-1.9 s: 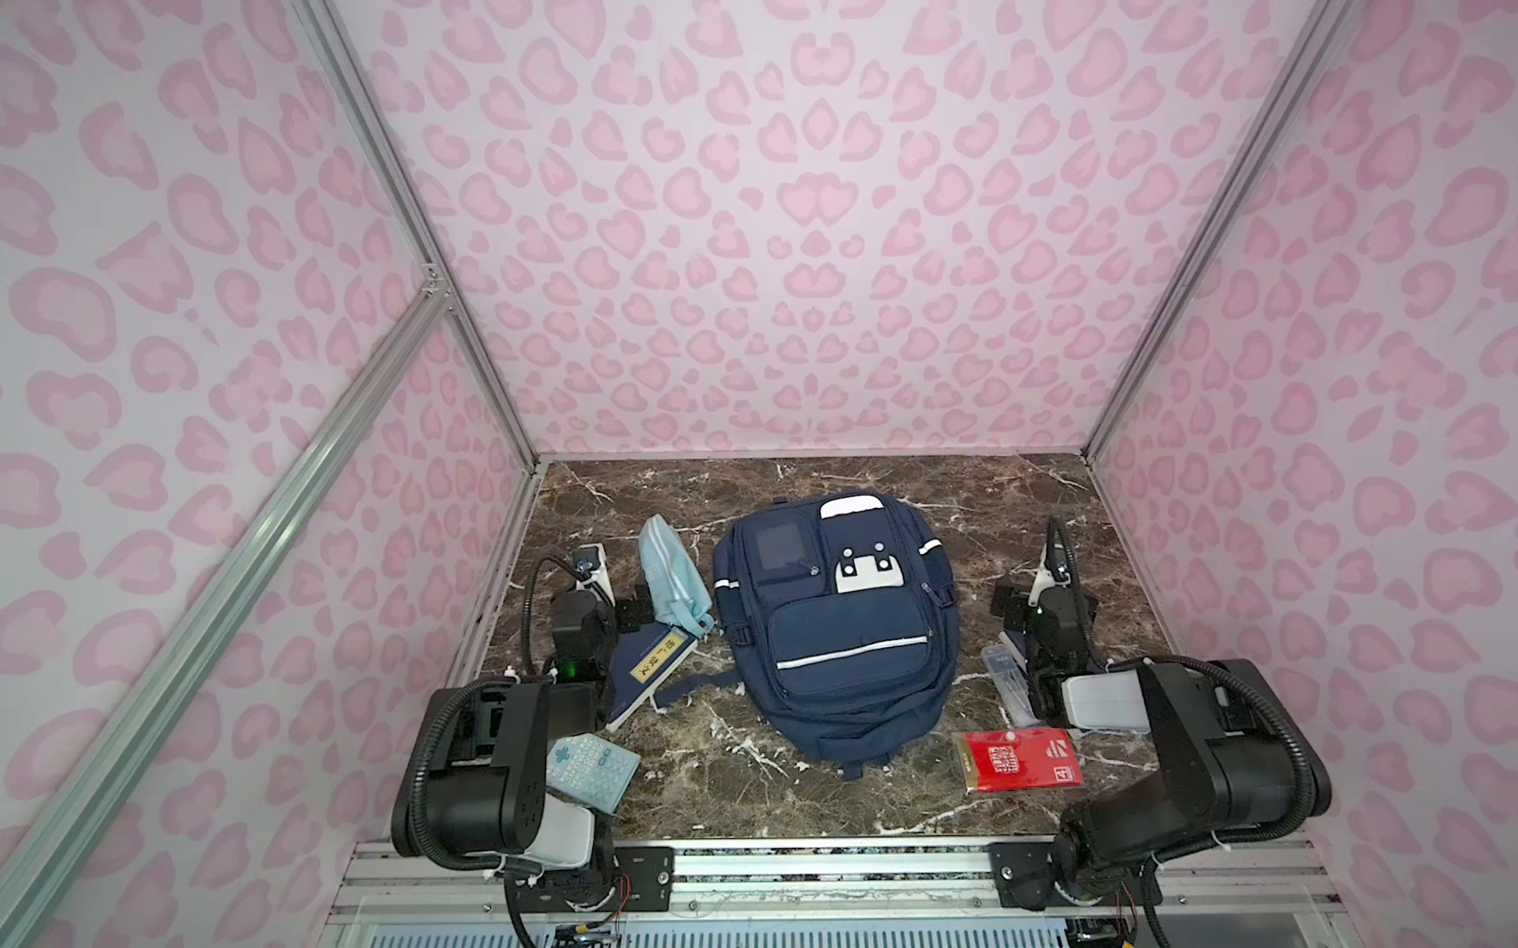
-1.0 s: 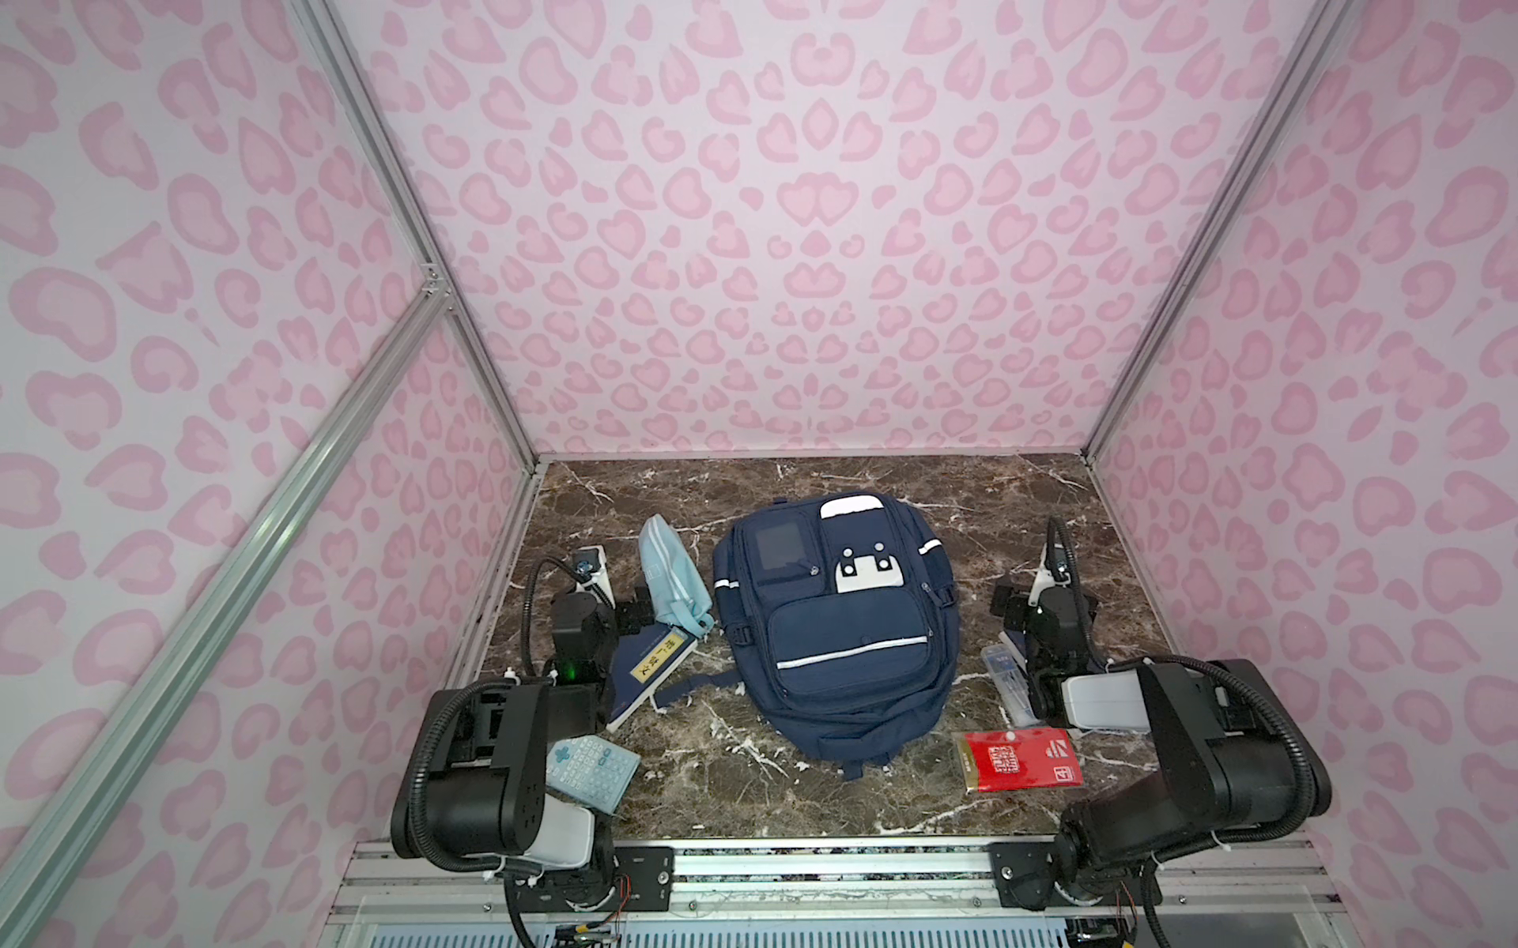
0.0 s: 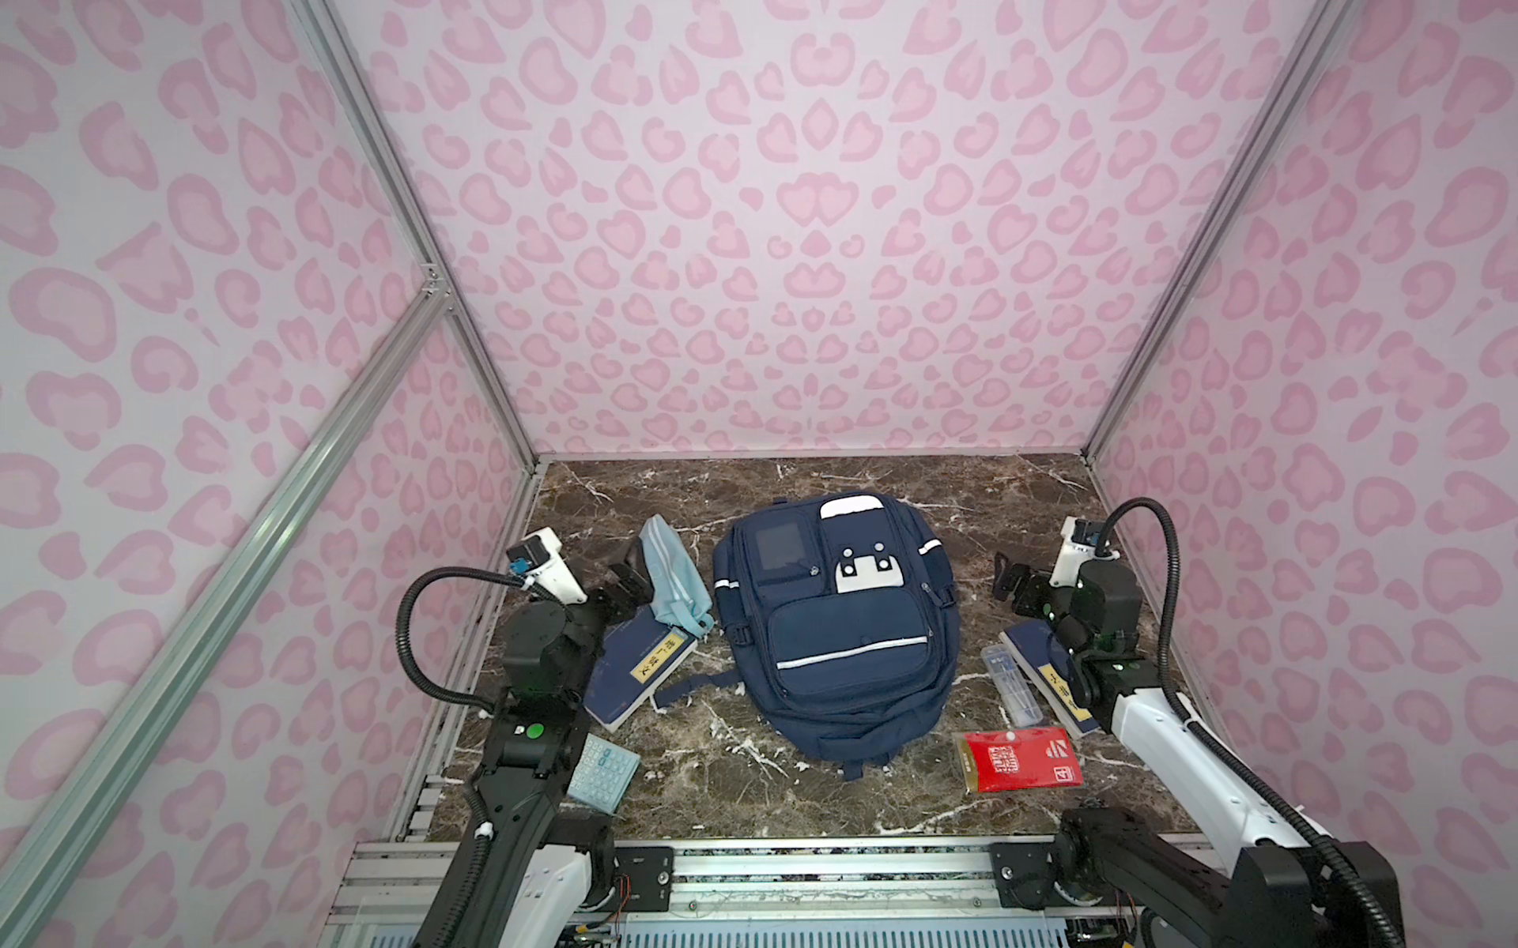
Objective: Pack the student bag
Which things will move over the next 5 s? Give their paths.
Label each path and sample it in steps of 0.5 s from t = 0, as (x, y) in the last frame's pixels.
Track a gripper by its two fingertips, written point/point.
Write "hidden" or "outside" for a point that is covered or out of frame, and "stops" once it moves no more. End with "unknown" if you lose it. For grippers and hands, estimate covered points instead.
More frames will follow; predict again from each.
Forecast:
navy backpack: (835, 626) (835, 626) (860, 603) (872, 585) (868, 578) (869, 575) (869, 559) (862, 559) (863, 559) (856, 552) (845, 557)
robot's left gripper: (589, 559)/(642, 541) (766, 676)/(802, 674) (809, 648)/(821, 647) (800, 571)/(813, 569) (783, 587)/(815, 586) (794, 640)/(813, 639) (767, 580)/(785, 576) (748, 631)/(803, 628) (769, 659)/(818, 658) (758, 659)/(806, 658) (789, 674)/(821, 677)
robot's right gripper: (997, 553)/(1053, 565) (939, 545)/(974, 551) (958, 567)/(958, 567) (958, 595)/(958, 595) (955, 593)/(978, 599) (945, 607)/(963, 610) (909, 639)/(922, 638) (917, 611)/(950, 594) (919, 651)/(933, 624) (898, 644)/(903, 625) (873, 642)/(873, 641)

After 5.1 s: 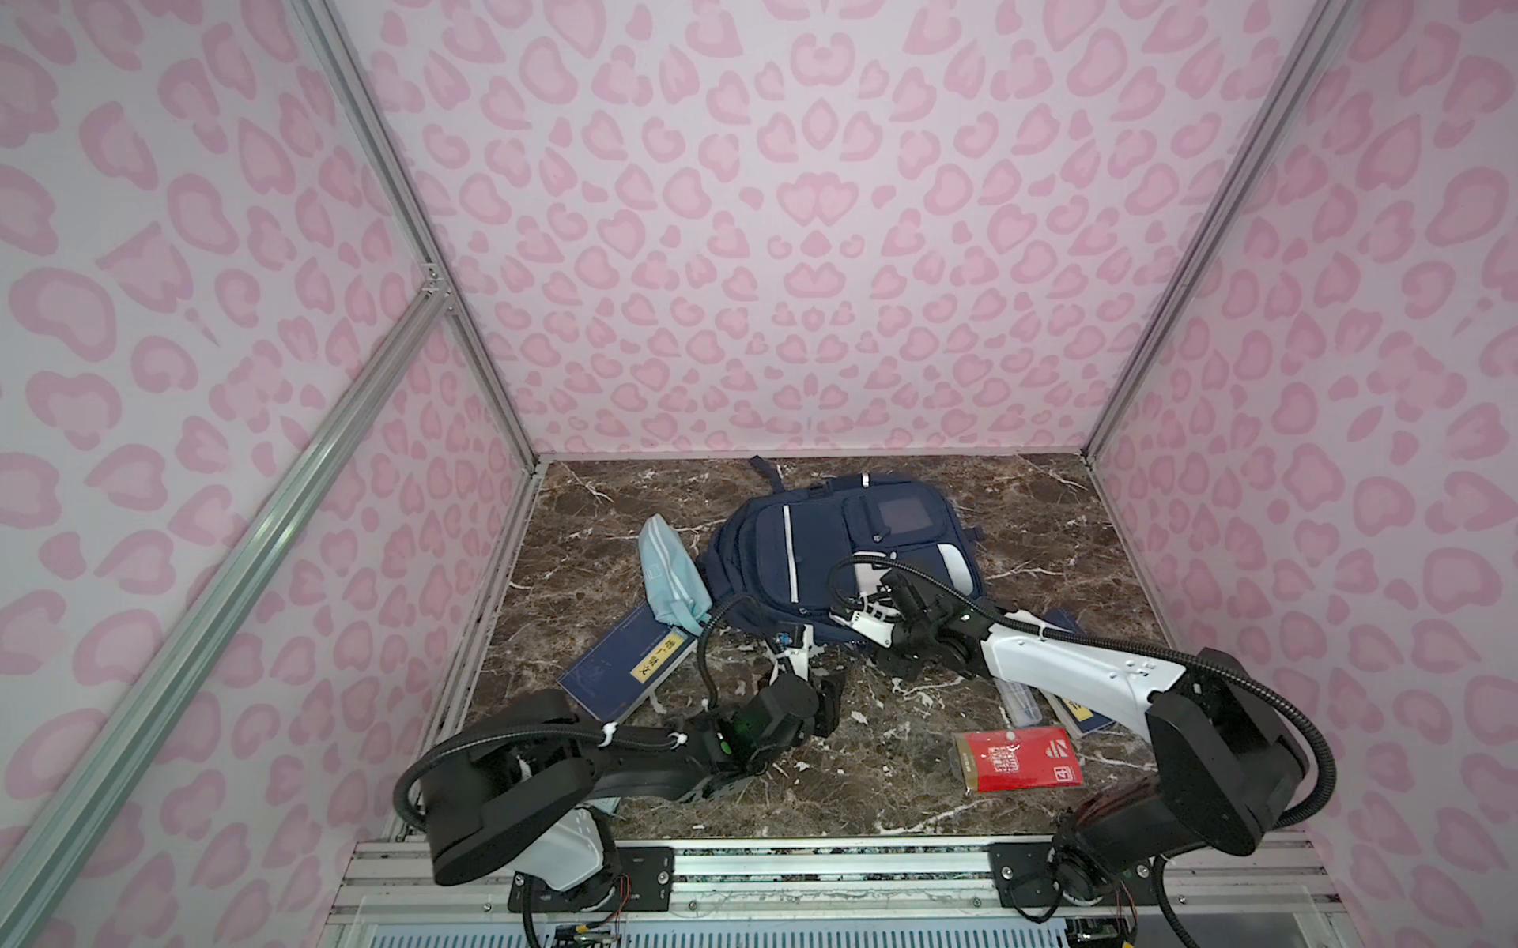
navy backpack: (842, 559) (842, 562) (840, 564) (840, 564) (840, 564) (840, 564) (863, 559) (878, 567) (878, 569) (882, 570) (892, 565)
robot's left gripper: (813, 669)/(846, 676) (849, 651)/(869, 657) (842, 670)/(854, 674) (858, 652)/(858, 652) (850, 648)/(850, 648) (827, 640)/(829, 641) (816, 639)/(818, 640) (847, 656)/(848, 657) (837, 652)/(839, 653) (784, 618)/(786, 619) (764, 644)/(765, 644)
robot's right gripper: (870, 641)/(870, 641) (875, 648)/(876, 647) (872, 646)/(872, 645) (871, 646)/(871, 646) (871, 644)/(871, 643) (873, 643)/(874, 642) (922, 625)/(925, 622) (871, 650)/(889, 624) (849, 642)/(850, 641) (872, 640)/(873, 640) (928, 617)/(928, 617)

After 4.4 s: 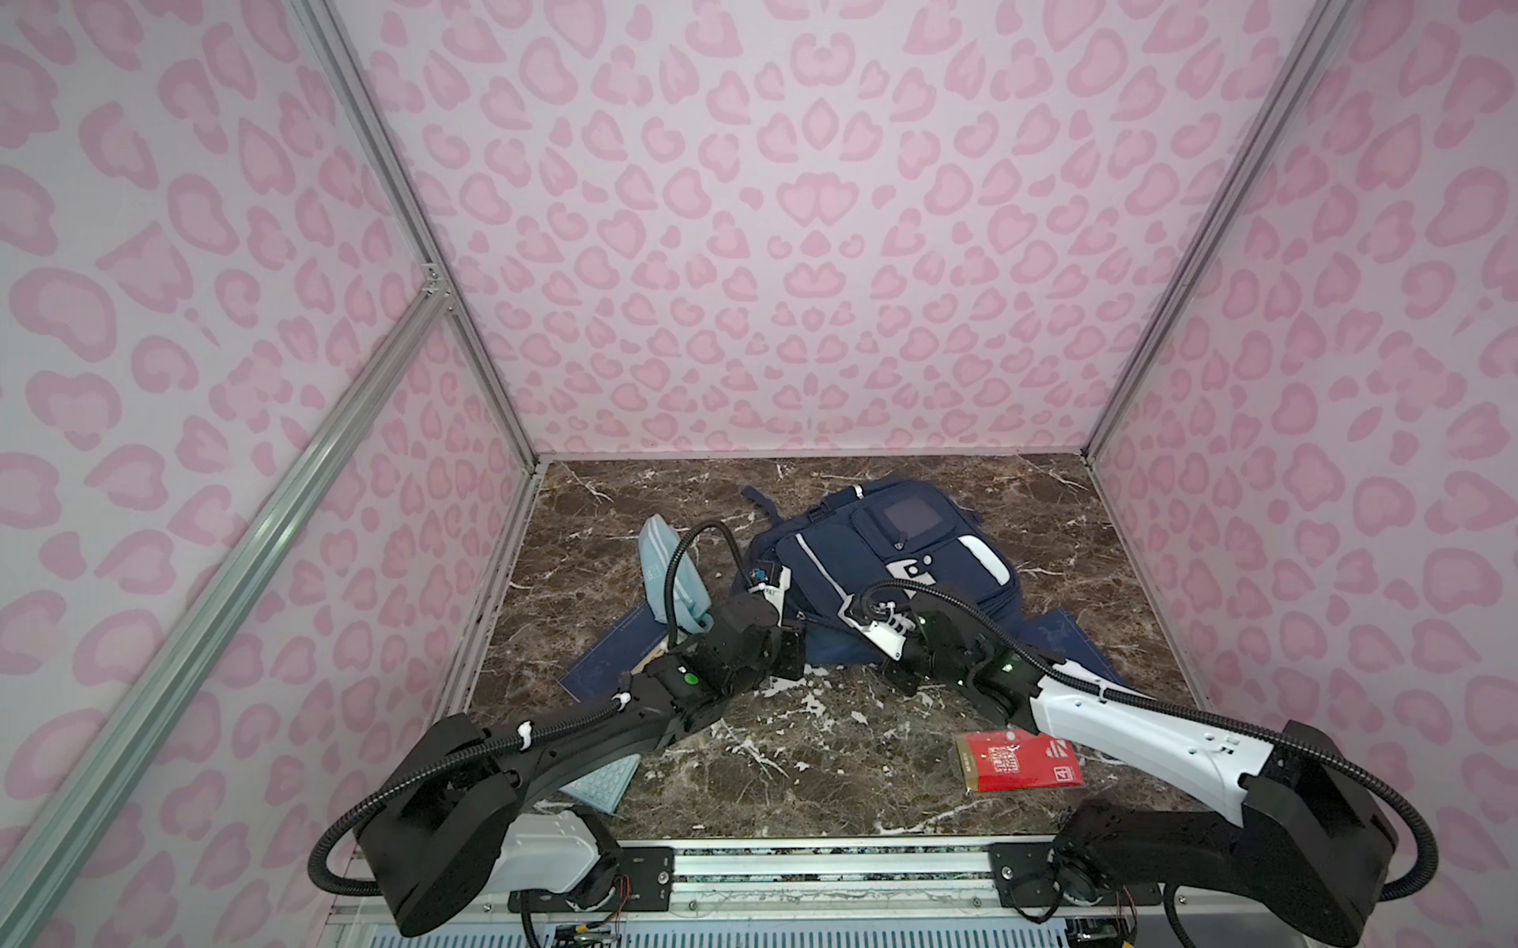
navy backpack: (880, 571) (889, 567) (898, 562) (904, 559) (904, 559) (904, 561) (863, 568) (821, 566) (811, 564) (823, 562) (848, 562)
robot's left gripper: (800, 625)/(802, 625) (770, 630)/(771, 630) (820, 650)/(823, 650) (798, 629)/(824, 637) (804, 619)/(826, 626) (808, 614)/(810, 614) (787, 631)/(789, 632) (818, 663)/(820, 663) (836, 661)/(838, 661) (806, 647)/(808, 648) (760, 609)/(762, 609)
robot's right gripper: (864, 637)/(864, 637) (906, 621)/(906, 620) (922, 616)/(939, 600) (846, 630)/(865, 605) (845, 631)/(851, 624) (852, 630)/(852, 630) (886, 633)/(886, 633) (885, 648)/(910, 619) (838, 663)/(857, 635) (861, 643)/(862, 642) (901, 641)/(902, 640)

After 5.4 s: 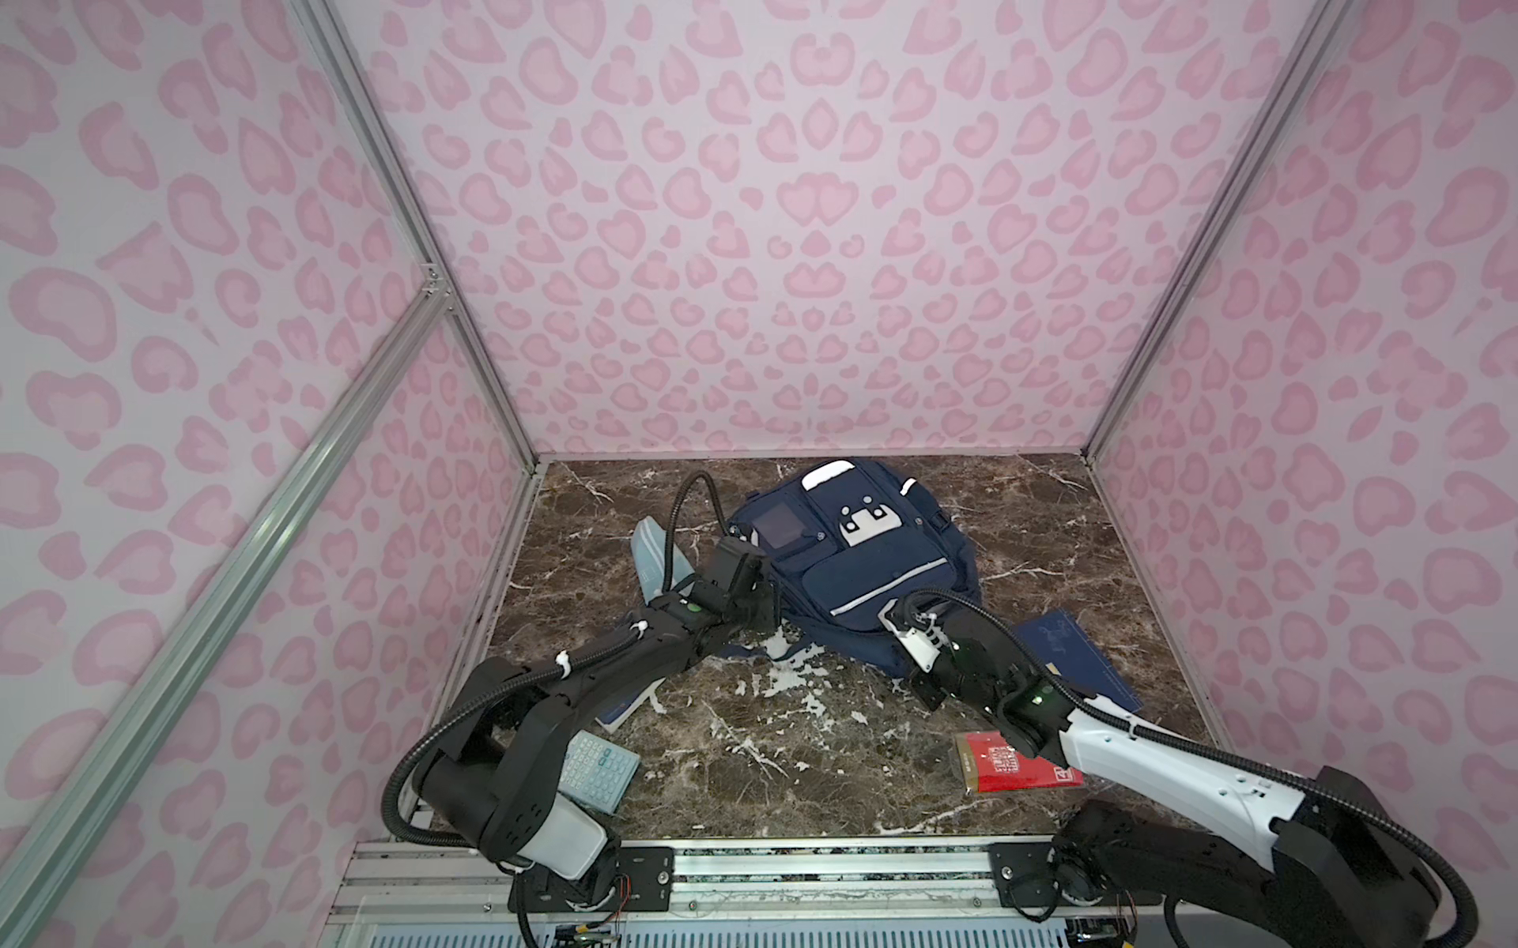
blue book with yellow label: (631, 661) (631, 661) (631, 661) (629, 663) (630, 665) (636, 671) (693, 702) (697, 702) (701, 702) (705, 702) (723, 702)
robot's left gripper: (745, 593)/(782, 594) (628, 603)/(668, 586) (605, 636)/(640, 609) (609, 631)/(644, 603) (607, 628)/(644, 600) (617, 630)/(656, 603) (661, 671)/(697, 646) (660, 688)/(701, 668) (668, 690)/(702, 674) (664, 692)/(698, 677) (675, 692)/(711, 677)
robot's right gripper: (891, 645)/(893, 643) (829, 667)/(864, 632) (762, 686)/(808, 659) (700, 711)/(744, 692) (679, 703)/(723, 686) (678, 695)/(720, 681) (709, 671)/(745, 666) (759, 703)/(801, 697) (713, 711)/(747, 709) (733, 708)/(738, 707) (743, 698)/(743, 698)

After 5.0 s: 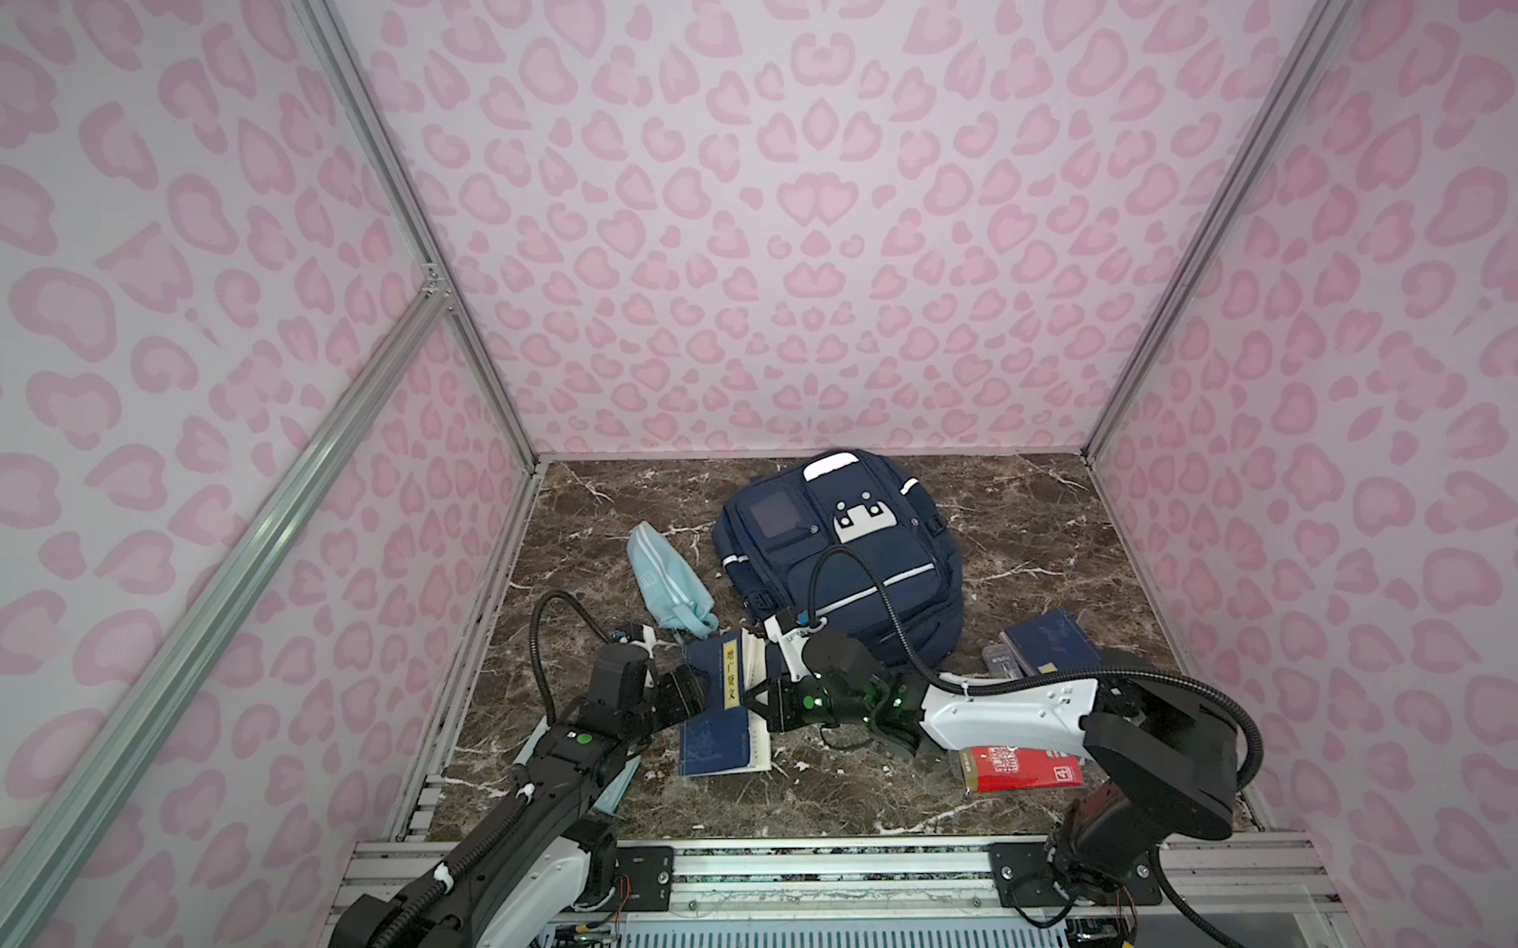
blue book with yellow label: (723, 702) (746, 703) (765, 708) (774, 715) (823, 684) (935, 613) (996, 618) (970, 616) (923, 623) (892, 628) hidden
robot's left gripper: (675, 692)/(711, 677) (710, 690)/(744, 677) (728, 667)/(732, 666) (723, 691)/(732, 687) (690, 650)/(732, 640) (798, 592)/(845, 611) (847, 605)/(885, 642) (865, 575)/(867, 576) (866, 552)/(868, 552) (878, 544)/(880, 544) (871, 534)/(874, 535)
robot's right gripper: (743, 698)/(743, 698) (762, 697)/(762, 697) (786, 699)/(790, 699) (783, 700)/(802, 698) (807, 684)/(809, 683) (991, 591)/(994, 592) (1019, 612)/(1021, 614) (994, 614)/(996, 616) (964, 620)/(965, 621) (895, 570)/(897, 571) (839, 540)/(841, 543)

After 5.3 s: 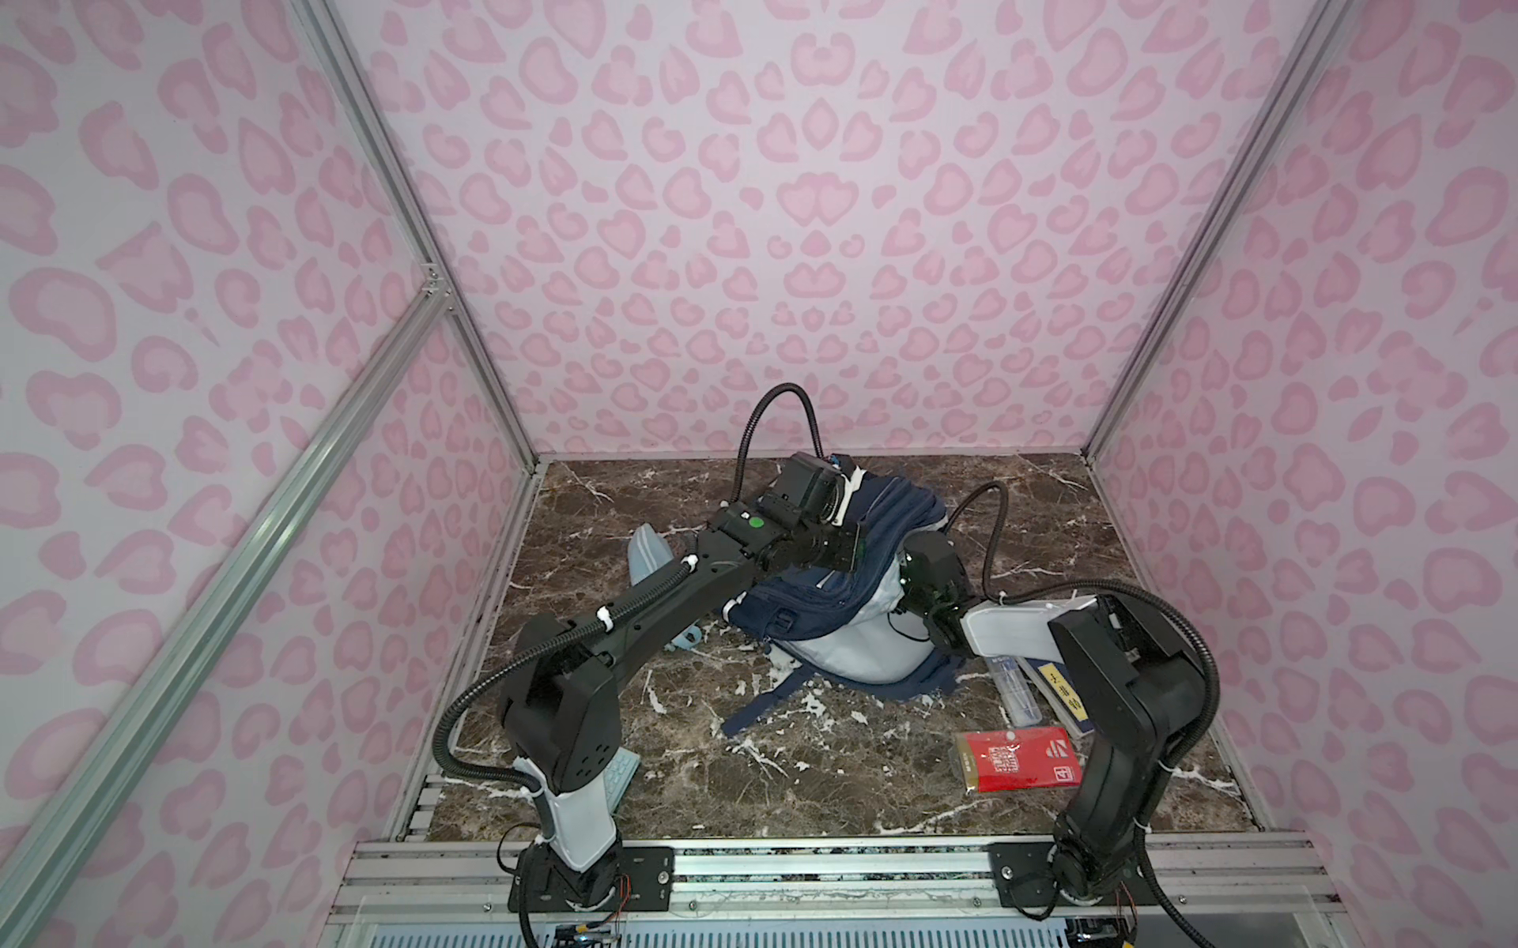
navy backpack: (847, 578) (826, 571) (814, 567) stops
blue book with yellow label: (1070, 671) (1070, 671) (1069, 671) (1067, 670) (1061, 662) (1046, 649) (1029, 635) (1023, 628) (1018, 623) (1011, 609) (1003, 599)
robot's left gripper: (861, 544)/(863, 544) (856, 567)/(858, 567) (841, 570)/(888, 581) (928, 595)/(982, 614) (967, 610)/(1019, 629) (981, 619)/(1028, 633) (967, 654)/(1010, 665) (989, 601)/(1031, 617) (978, 589)/(1016, 607) (980, 618)/(1017, 632) (961, 576)/(999, 584)
robot's right gripper: (843, 551)/(864, 572) (891, 612)/(919, 621) (1011, 614)/(1061, 650) (1077, 655)/(1114, 709) (1076, 654)/(1113, 704) (1052, 629)/(1092, 669) (1035, 581)/(1074, 612) (1034, 616)/(1078, 654) (1030, 624)/(1063, 664) (1027, 575)/(1051, 605) (1022, 578)/(1047, 603)

